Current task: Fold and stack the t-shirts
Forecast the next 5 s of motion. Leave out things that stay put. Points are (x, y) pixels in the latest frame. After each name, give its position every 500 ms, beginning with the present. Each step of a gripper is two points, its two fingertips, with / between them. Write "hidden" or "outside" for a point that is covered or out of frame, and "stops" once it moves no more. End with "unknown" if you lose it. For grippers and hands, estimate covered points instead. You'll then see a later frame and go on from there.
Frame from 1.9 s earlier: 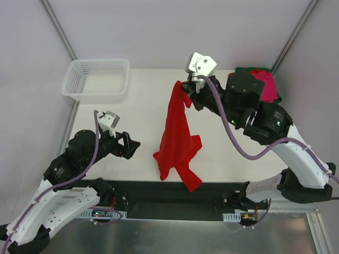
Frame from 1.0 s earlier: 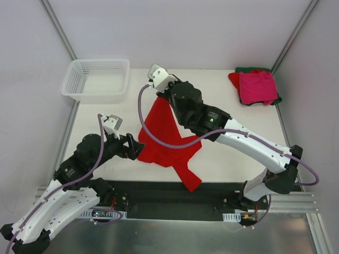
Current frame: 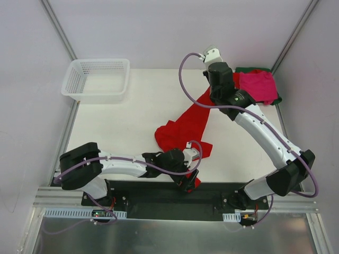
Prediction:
red t-shirt: (188, 132) (188, 131) (190, 130) (190, 131) (189, 131) (189, 131) (179, 132) (177, 129) (178, 127) (172, 131) (166, 135)
robot's left gripper: (184, 174)/(195, 186) (185, 170)/(197, 182) (192, 173)/(196, 177) (189, 171)/(197, 178) (177, 165)/(190, 171) (175, 165)/(175, 165) (138, 155)/(139, 155) (120, 131)/(121, 131) (113, 104)/(114, 104) (110, 85)/(110, 86) (78, 71)/(78, 71)
robot's right gripper: (223, 74)/(223, 74) (223, 75)/(223, 75) (225, 74)/(225, 74) (225, 75)/(225, 75) (224, 76)/(224, 76) (225, 76)/(225, 76) (230, 82)/(230, 82) (249, 91)/(249, 91) (268, 102)/(268, 102) (276, 108)/(276, 108) (272, 117)/(272, 117)

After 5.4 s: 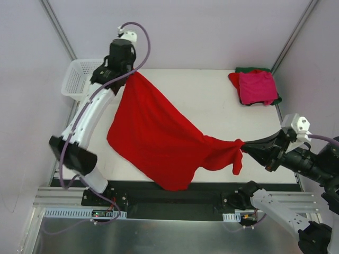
red t-shirt: (160, 139) (181, 139) (198, 140) (198, 140) (198, 140) (198, 140) (198, 140) (198, 140) (198, 141) (198, 147) (195, 152)
robot's left gripper: (123, 64)/(124, 64) (170, 64)/(184, 70) (162, 94)/(178, 101) (149, 102)/(167, 106) (146, 107)/(163, 107) (147, 113)/(163, 112) (149, 111)/(158, 110) (157, 110)/(158, 110) (154, 127)/(155, 127) (161, 150)/(161, 150) (153, 163)/(154, 163)
robot's right gripper: (240, 143)/(240, 143) (229, 150)/(235, 140) (221, 147)/(235, 130) (217, 144)/(232, 128) (216, 143)/(231, 128) (217, 143)/(232, 128) (217, 142)/(233, 128) (220, 142)/(236, 128) (212, 136)/(229, 125) (198, 122)/(216, 115) (177, 119)/(192, 113)

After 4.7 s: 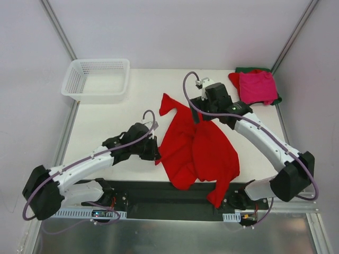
red t-shirt: (199, 149) (193, 153) (193, 153) (193, 153) (192, 153) (192, 153) (192, 152) (193, 152) stops
robot's left gripper: (160, 157)/(161, 157) (151, 166)/(152, 166) (150, 166)/(151, 166) (150, 166)/(151, 166) (149, 165)/(150, 165) (149, 166)/(150, 166) (149, 166)/(150, 166) (149, 166)/(150, 166) (149, 165)/(150, 166) (150, 161)/(151, 161) (148, 163)/(149, 163)
robot's right gripper: (193, 117)/(210, 111) (170, 118)/(182, 112) (162, 127)/(170, 120) (159, 126)/(167, 118) (159, 123)/(168, 113) (161, 117)/(171, 106) (164, 112)/(170, 106) (166, 114)/(170, 111) (173, 112)/(173, 112) (196, 87)/(196, 87) (178, 120)/(187, 112)

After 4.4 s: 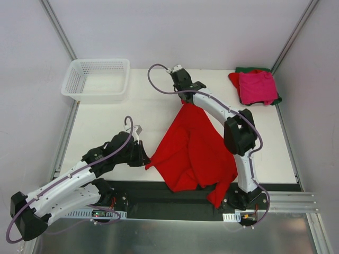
robot's right gripper: (192, 92)/(192, 92) (187, 106)/(190, 103) (164, 122)/(175, 115) (167, 99)/(179, 95) (171, 118)/(184, 115) (173, 126)/(185, 122) (172, 125)/(184, 121) (167, 115)/(179, 110) (165, 119)/(176, 115) (167, 120)/(172, 118) (171, 121)/(171, 121)

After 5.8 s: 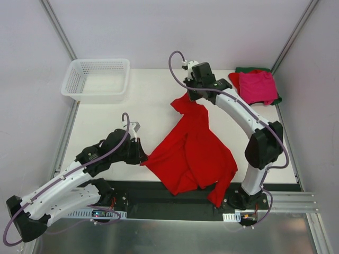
red t-shirt: (193, 152) (199, 143) (194, 148) (188, 153) (185, 156) stops
robot's left gripper: (147, 158)/(148, 158) (136, 137)/(136, 137) (116, 123)/(117, 123) (125, 131)/(126, 131) (140, 140)/(140, 140) (144, 139)/(145, 140) (144, 138)/(145, 138) (146, 137)/(147, 137) (148, 136)/(149, 136) stops
robot's right gripper: (190, 95)/(190, 95) (233, 74)/(233, 74) (255, 67)/(255, 67) (234, 108)/(234, 108) (222, 140)/(222, 140) (221, 143)/(237, 140) (219, 151)/(235, 151) (223, 153)/(237, 160) (230, 157)/(242, 167) (231, 159)/(240, 167) (233, 155)/(240, 164)

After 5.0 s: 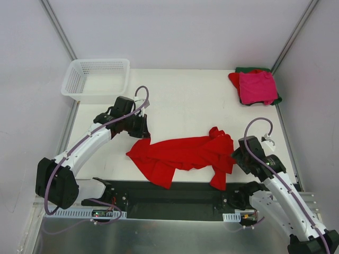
robot's left gripper: (149, 136)/(150, 136) (149, 136)/(150, 136) (148, 135)/(149, 135) (149, 135)/(149, 135) (150, 135)/(150, 135) (149, 134)/(150, 134) (149, 135)/(150, 135) (149, 134)/(150, 134) (149, 134)/(149, 134) (148, 133)/(148, 133) (144, 130)/(144, 130)
robot's right gripper: (233, 155)/(241, 164) (235, 155)/(243, 163) (232, 153)/(240, 161) (232, 156)/(240, 164) (233, 159)/(241, 167) (234, 161)/(242, 169) (236, 159)/(244, 167) (233, 159)/(240, 166) (235, 163)/(235, 163) (240, 152)/(240, 152) (252, 139)/(252, 139)

